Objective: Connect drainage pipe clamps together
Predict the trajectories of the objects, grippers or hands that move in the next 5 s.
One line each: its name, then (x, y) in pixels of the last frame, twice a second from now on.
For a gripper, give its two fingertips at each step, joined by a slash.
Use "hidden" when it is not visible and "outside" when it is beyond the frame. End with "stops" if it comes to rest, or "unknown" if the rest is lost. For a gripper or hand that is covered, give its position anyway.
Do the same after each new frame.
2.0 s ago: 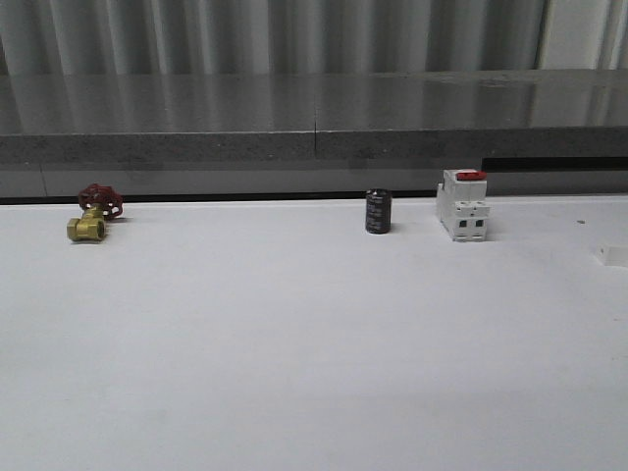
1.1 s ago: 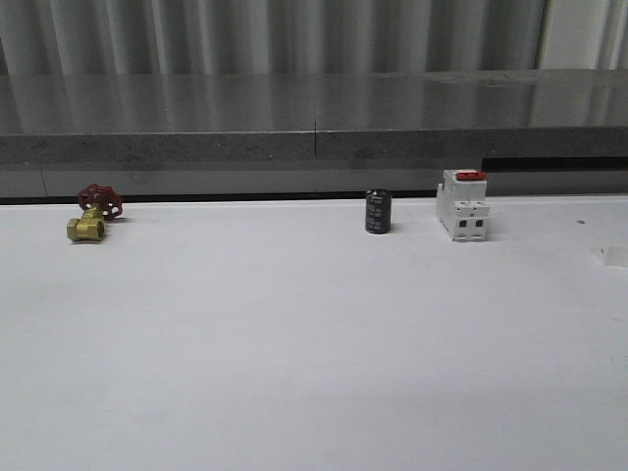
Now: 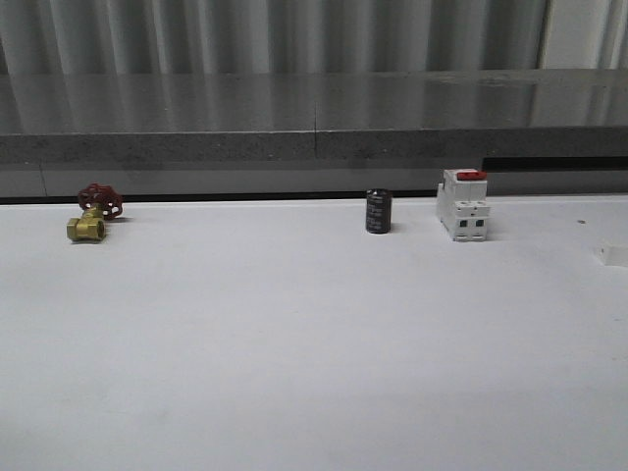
white half-ring pipe clamp: hidden hidden hidden hidden hidden hidden (58, 188) (168, 206) (181, 276) (186, 296) (186, 297)
robot's left gripper: outside outside outside outside outside outside outside (122, 187)/(139, 187) (135, 264)/(151, 264) (121, 264)/(177, 265) (93, 160)/(147, 159)

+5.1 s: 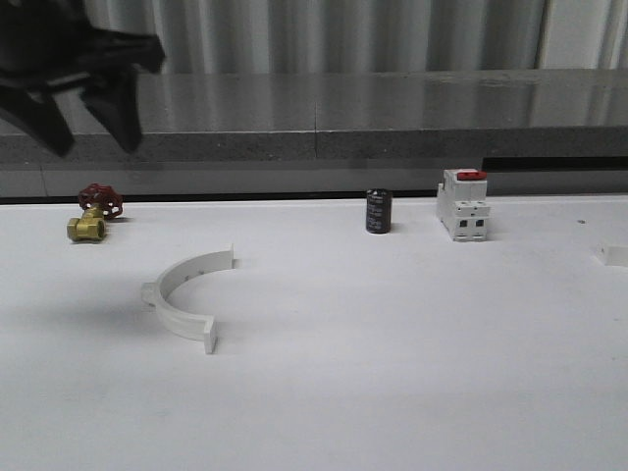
white half-ring pipe clamp: (615, 255) (615, 255) (615, 255) (615, 255) (615, 255) (615, 255) (615, 255) (616, 255) (616, 254) (617, 253) (547, 228)
robot's left gripper: (51, 117)/(106, 116) outside stops
robot's right gripper: outside outside outside outside outside outside outside outside outside outside (612, 235)/outside

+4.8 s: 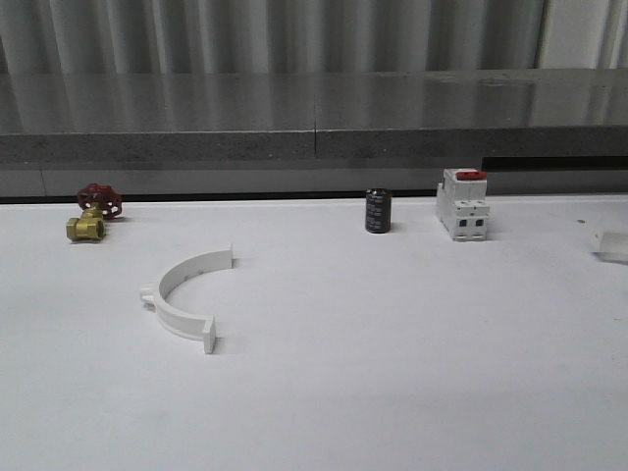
white half-ring pipe clamp: (614, 242) (481, 214) (352, 246) (281, 276) (260, 285) (257, 287) (257, 287) (257, 287) (256, 286) (259, 289) (263, 297)
robot's right gripper: outside (510, 214)/(533, 213) (369, 246)/(391, 244) (295, 258)/(316, 257) (288, 282)/(310, 280) (283, 278)/(305, 277) (284, 278)/(305, 277) (284, 278)/(305, 278) (285, 278)/(306, 278) (287, 280)/(308, 280) (273, 278)/(317, 278)

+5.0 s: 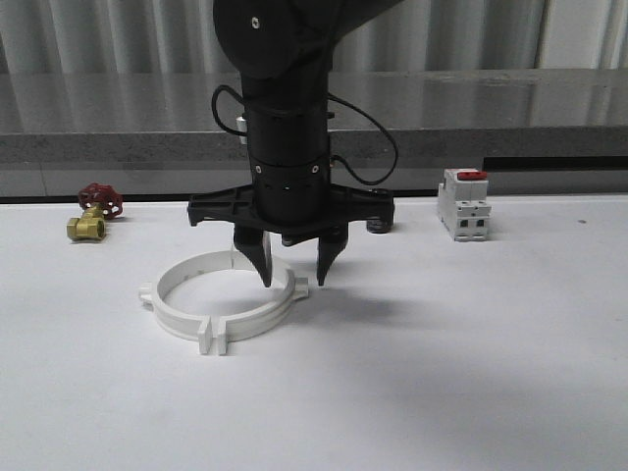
robot's right gripper: (274, 278)/(317, 278) (299, 197)/(342, 197) (520, 131)/(575, 132) outside outside stops

